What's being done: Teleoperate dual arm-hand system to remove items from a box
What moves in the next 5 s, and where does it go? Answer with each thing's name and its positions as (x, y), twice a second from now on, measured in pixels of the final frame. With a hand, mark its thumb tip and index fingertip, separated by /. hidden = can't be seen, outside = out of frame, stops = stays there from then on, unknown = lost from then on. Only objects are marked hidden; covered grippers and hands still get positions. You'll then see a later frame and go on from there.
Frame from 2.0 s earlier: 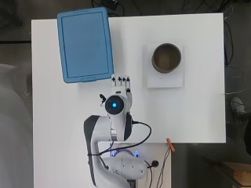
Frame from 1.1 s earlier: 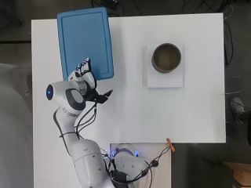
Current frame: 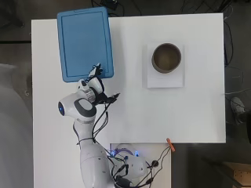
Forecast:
blue plastic lid: (85, 45) (82, 25) (88, 7) stops
red and white snack packet: hidden hidden (85, 46) hidden hidden hidden (92, 65) (98, 65) (98, 66) hidden hidden
white five-fingered robot hand: (86, 80)/(95, 66) (78, 76)/(89, 61) (84, 59)/(88, 47) (81, 52)/(88, 40) (81, 53)/(90, 44) (81, 52)/(89, 42) (86, 60)/(90, 53) (91, 61)/(92, 51) (90, 65)/(94, 53) (95, 66)/(101, 55) (95, 66)/(101, 55)

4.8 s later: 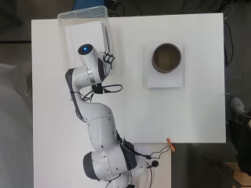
red and white snack packet: hidden hidden (99, 67) (96, 69) hidden hidden hidden (92, 42) (93, 47) (94, 50) (106, 49)
white five-fingered robot hand: (96, 65)/(103, 54) (93, 66)/(99, 55) (93, 70)/(98, 63) (91, 71)/(96, 66) (88, 66)/(94, 60) (85, 57)/(93, 48) (83, 47)/(92, 36) (85, 49)/(93, 40) (88, 50)/(94, 43) (90, 52)/(93, 47) (103, 51)/(105, 47)

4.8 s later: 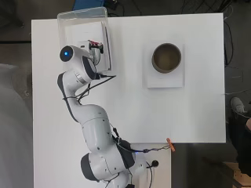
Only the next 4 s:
red and white snack packet: (95, 46) (123, 53) (152, 61) (172, 66) (170, 60) (162, 50) (162, 53) hidden (163, 62)
white five-fingered robot hand: (91, 48)/(93, 44) (121, 56)/(124, 52) (151, 64)/(154, 59) (170, 70)/(175, 65) (167, 64)/(172, 59) (159, 54)/(164, 49) (158, 57)/(166, 50) (147, 58)/(159, 47) (102, 52)/(114, 36)

